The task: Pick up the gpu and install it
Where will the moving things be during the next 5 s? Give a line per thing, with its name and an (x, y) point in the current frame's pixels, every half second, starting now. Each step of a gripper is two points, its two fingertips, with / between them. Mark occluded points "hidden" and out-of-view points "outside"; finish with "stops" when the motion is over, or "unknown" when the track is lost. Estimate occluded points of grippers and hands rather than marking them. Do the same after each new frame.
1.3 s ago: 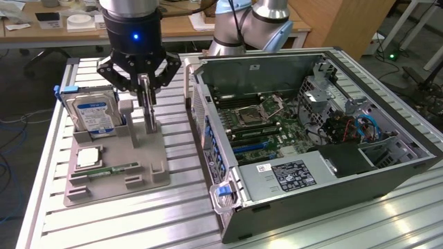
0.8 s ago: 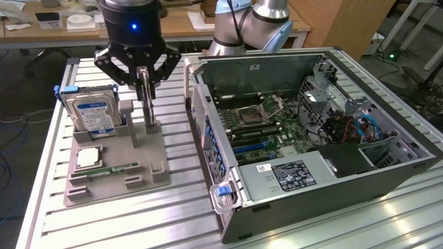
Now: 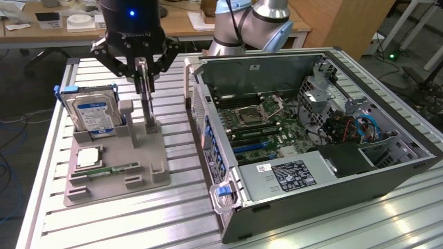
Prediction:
graphics card: (145, 89) (144, 85) (143, 81) (143, 78) (142, 74) (144, 73) (147, 73) (150, 73) (154, 72) (159, 72) (163, 72)
gripper: (150, 89)/(140, 90) (150, 87)/(139, 88) (150, 87)/(139, 88) (149, 82)/(138, 83) (149, 78)/(137, 79) (149, 77)/(138, 79) (152, 77)/(141, 78) (156, 77)/(145, 78) (159, 77)/(148, 78) (163, 76)/(152, 77) (167, 76)/(156, 77)

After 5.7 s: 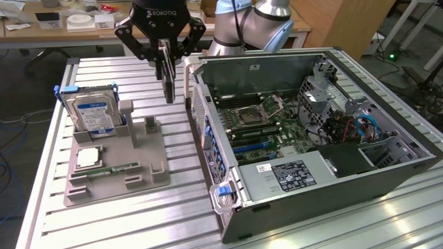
graphics card: (167, 71) (171, 71) (174, 71) (178, 71) (181, 71) (184, 71) (188, 70) (194, 70) (199, 70) (204, 69) (207, 69)
gripper: (171, 76)/(160, 77) (175, 75)/(164, 77) (177, 75)/(167, 76) (181, 75)/(170, 76) (184, 75)/(173, 76) (187, 74)/(176, 75) (190, 74)/(180, 75) (194, 74)/(184, 75) (199, 73)/(189, 74) (203, 73)/(193, 74) (207, 73)/(197, 74)

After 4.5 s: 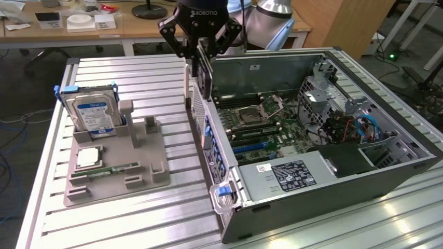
graphics card: (204, 69) (207, 69) (210, 69) (214, 69) (218, 68) (222, 68) (227, 68) (231, 68) (235, 67) (239, 67) (243, 67)
gripper: (203, 73)/(193, 74) (207, 73)/(197, 74) (210, 73)/(201, 73) (214, 72)/(204, 73) (217, 72)/(207, 73) (221, 72)/(211, 73) (224, 71)/(215, 72) (230, 71)/(220, 72) (233, 71)/(224, 72) (237, 70)/(228, 71) (241, 70)/(232, 71)

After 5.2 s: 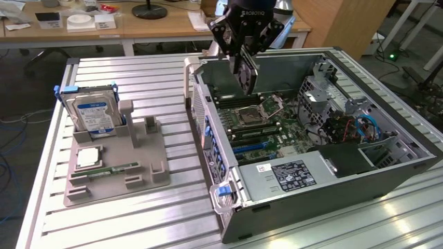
graphics card: (244, 67) (247, 67) (250, 66) (253, 66) (256, 66) (259, 66) (262, 66) (265, 66) (268, 66) (270, 65) (273, 65)
gripper: (243, 70)/(234, 71) (245, 70)/(236, 71) (248, 70)/(239, 70) (250, 69)/(242, 70) (253, 69)/(244, 70) (256, 69)/(247, 70) (259, 69)/(250, 69) (261, 68)/(253, 69) (264, 68)/(256, 69) (267, 68)/(258, 69) (269, 68)/(261, 69)

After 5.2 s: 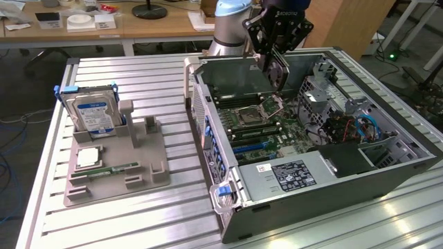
graphics card: (274, 65) (278, 65) (281, 64) (283, 64) (286, 64) (289, 64) (293, 64) (297, 63) (301, 63) (304, 63) (306, 63)
gripper: (270, 68)/(262, 69) (274, 68)/(265, 68) (276, 67)/(268, 68) (279, 67)/(270, 68) (281, 67)/(273, 68) (285, 67)/(277, 67) (289, 66)/(282, 67) (294, 66)/(287, 67) (298, 66)/(291, 66) (302, 65)/(294, 66) (302, 65)/(295, 66)

